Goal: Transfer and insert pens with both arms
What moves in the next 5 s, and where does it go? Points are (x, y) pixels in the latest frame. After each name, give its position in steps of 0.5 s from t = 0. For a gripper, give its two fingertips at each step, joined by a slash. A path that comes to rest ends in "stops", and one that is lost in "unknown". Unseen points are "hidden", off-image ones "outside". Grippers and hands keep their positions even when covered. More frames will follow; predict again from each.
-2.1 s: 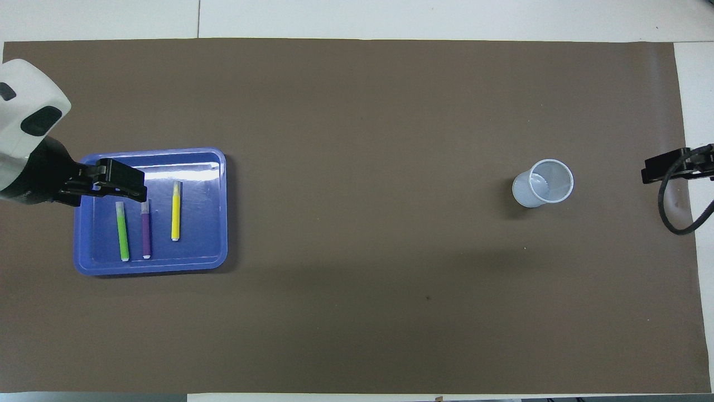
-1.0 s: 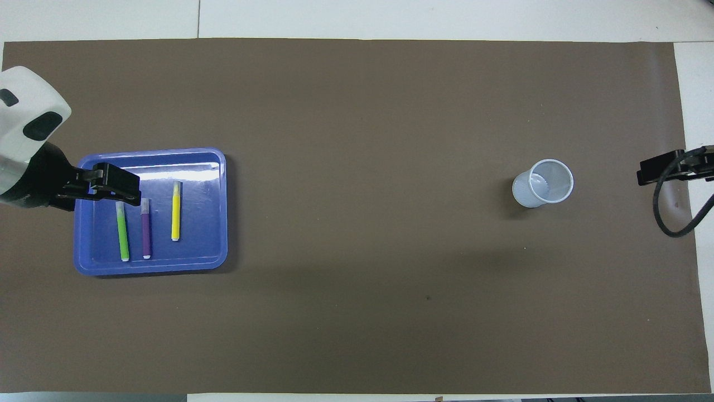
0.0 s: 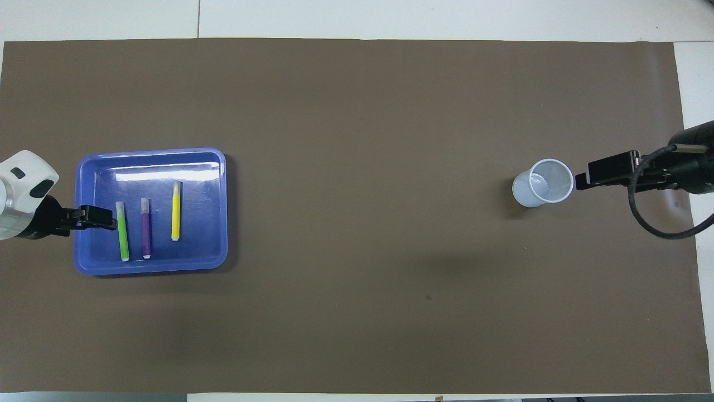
green pen: (123, 231) (123, 231) (123, 231) (123, 231) (122, 231) (120, 228) (125, 212) (175, 195) (242, 180) (302, 179) (334, 185)
robot's left gripper: (110, 224)/(66, 230) (124, 221)/(87, 226) (133, 222)/(100, 226) (134, 224)/(109, 227) (124, 224)/(117, 225) (124, 223)/(117, 224) (117, 199)/(109, 201) (164, 174)/(158, 180) (226, 169)/(224, 179) (303, 177)/(303, 187) (327, 181)/(328, 191)
robot's right gripper: (627, 188)/(579, 183) (552, 197)/(518, 170) (485, 208)/(455, 171) (475, 203)/(444, 167) (469, 200)/(438, 164) (455, 191)/(424, 155) (447, 191)/(420, 151) (415, 194)/(387, 153) (414, 195)/(386, 154) (413, 197)/(385, 156) (392, 202)/(363, 164)

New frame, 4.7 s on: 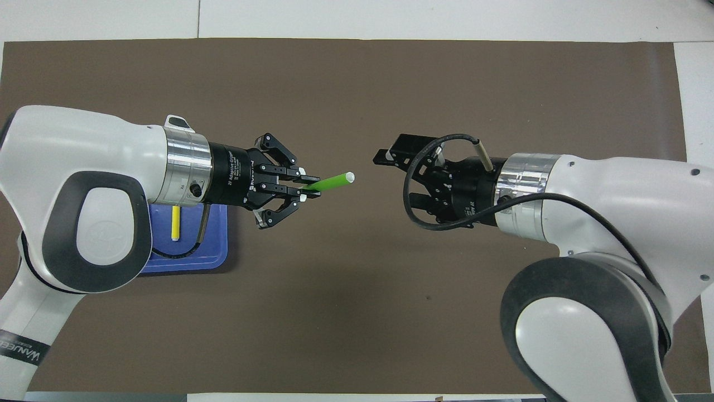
green pen: (327, 184) (341, 185) (343, 184) (344, 186) (345, 186) (345, 185) (345, 183) (344, 185) (353, 195) (407, 207) (507, 182)
robot's left gripper: (315, 181)/(316, 190) (331, 182)/(332, 192) (332, 181)/(333, 191) (335, 183)/(337, 192) (335, 182)/(337, 192) (335, 181)/(336, 191) (335, 180)/(337, 190) (339, 177)/(342, 189) (326, 155)/(338, 208) (295, 145)/(301, 201) (230, 150)/(221, 201)
robot's right gripper: (407, 197)/(378, 158) (394, 202)/(361, 168) (382, 202)/(349, 177) (371, 198)/(341, 180) (374, 190)/(346, 172) (373, 186)/(348, 169) (362, 179)/(353, 174) (364, 178)/(356, 173) (363, 190)/(355, 186) (424, 195)/(415, 194) (520, 164)/(510, 168)

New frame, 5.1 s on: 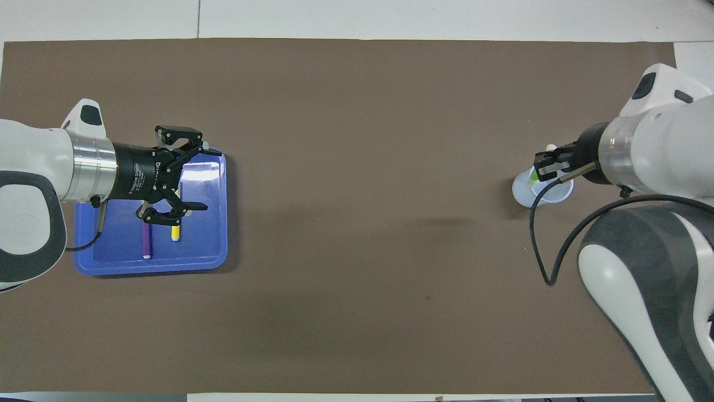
purple pen: (146, 229) (146, 229) (146, 229) (146, 229) (146, 229) (146, 229) (144, 229) (136, 225) (148, 216) (231, 192) (324, 188)
robot's left gripper: (216, 153)/(203, 202) (173, 179)/(143, 211) (152, 198)/(112, 204) (159, 211)/(122, 209) (156, 211)/(126, 209) (159, 214)/(131, 212) (149, 214)/(143, 213) (140, 211)/(133, 211) (143, 195)/(135, 199) (228, 184)/(224, 193) (314, 179)/(314, 189)
robot's right gripper: (555, 154)/(544, 158) (562, 148)/(553, 152) (556, 159)/(547, 163) (552, 165)/(541, 170) (575, 148)/(538, 166) (581, 140)/(531, 161) (509, 173)/(462, 162) (446, 194)/(399, 173) (433, 199)/(390, 178) (430, 198)/(389, 176) (402, 194)/(361, 169)

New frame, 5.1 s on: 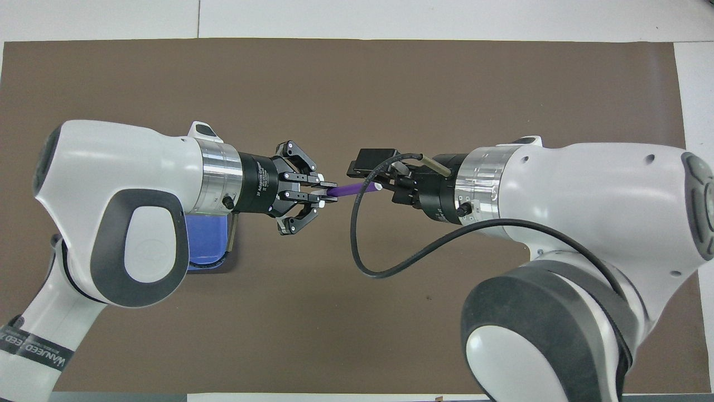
purple pen: (350, 190) (353, 190) (353, 188) (353, 186) (353, 185) (355, 186) (354, 186) (354, 184) (354, 184) (357, 191) (394, 198)
robot's left gripper: (334, 187)/(334, 197) (334, 190)/(335, 200) (337, 188)/(339, 198) (336, 184)/(338, 194) (337, 183)/(340, 193) (340, 184)/(343, 194) (340, 184)/(343, 194) (340, 183)/(342, 193) (339, 183)/(341, 192) (336, 174)/(342, 198) (315, 153)/(329, 208)
robot's right gripper: (394, 193)/(354, 168) (392, 189)/(358, 168) (391, 190)/(358, 170) (388, 189)/(360, 172) (386, 187)/(361, 172) (376, 186)/(351, 172) (372, 184)/(354, 174) (370, 182)/(359, 175) (369, 180)/(361, 176) (369, 181)/(361, 176) (404, 196)/(394, 195)

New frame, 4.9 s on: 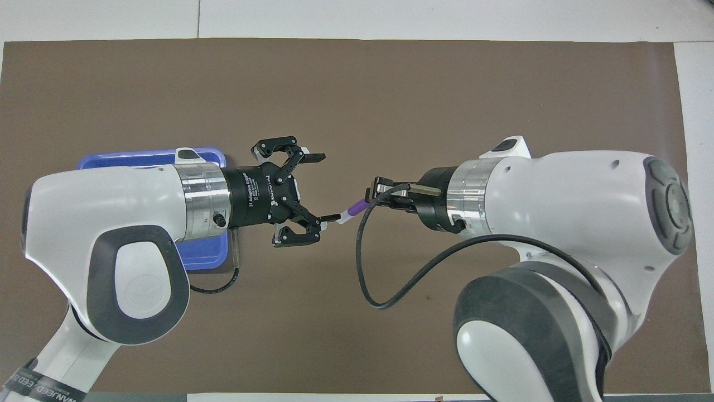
purple pen: (364, 204) (484, 179) (555, 179) (538, 183) (535, 182) (536, 181) (537, 181) hidden hidden hidden hidden
yellow pen: hidden (176, 211) (176, 211) (176, 211) (176, 211) (176, 211) (176, 211) (174, 211) (163, 211) (168, 199) (233, 179)
robot's left gripper: (321, 157)/(336, 212) (283, 152)/(291, 207) (206, 159)/(198, 209) (175, 190)/(144, 220) (171, 207)/(131, 215) (191, 212)/(154, 214) (186, 213)/(161, 213) (177, 211)/(170, 211) (161, 210)/(154, 210) (170, 192)/(163, 197) (241, 172)/(238, 182)
robot's right gripper: (379, 197)/(370, 195) (497, 171)/(487, 174) (568, 168)/(559, 172) (550, 178)/(542, 182) (570, 169)/(544, 182) (600, 151)/(553, 175) (558, 176)/(513, 175) (522, 193)/(486, 174) (506, 201)/(470, 178) (469, 198)/(431, 170) (469, 197)/(432, 169)

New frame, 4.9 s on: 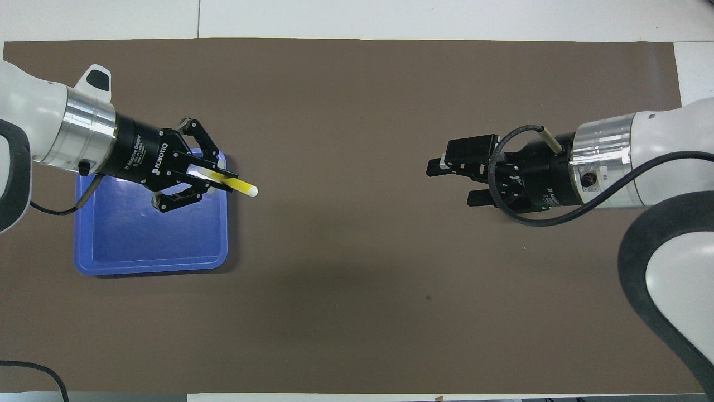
yellow pen: (226, 181) (282, 174) (324, 179) (333, 180) (337, 182) (340, 183) (340, 182) (337, 185) (401, 193) (515, 183) (549, 180)
robot's left gripper: (232, 175)/(228, 185) (282, 166)/(281, 177) (321, 174)/(322, 184) (328, 173)/(329, 184) (331, 174)/(333, 185) (335, 176)/(336, 187) (335, 176)/(336, 187) (331, 167)/(335, 188) (290, 148)/(294, 206) (215, 177)/(190, 227) (138, 207)/(85, 234)
robot's right gripper: (469, 198)/(432, 169) (440, 189)/(402, 158) (395, 191)/(356, 160) (365, 192)/(331, 169) (360, 187)/(335, 171) (357, 184)/(338, 172) (354, 180)/(345, 174) (354, 180)/(346, 174) (401, 190)/(392, 187) (528, 174)/(518, 178) (569, 164)/(561, 170)

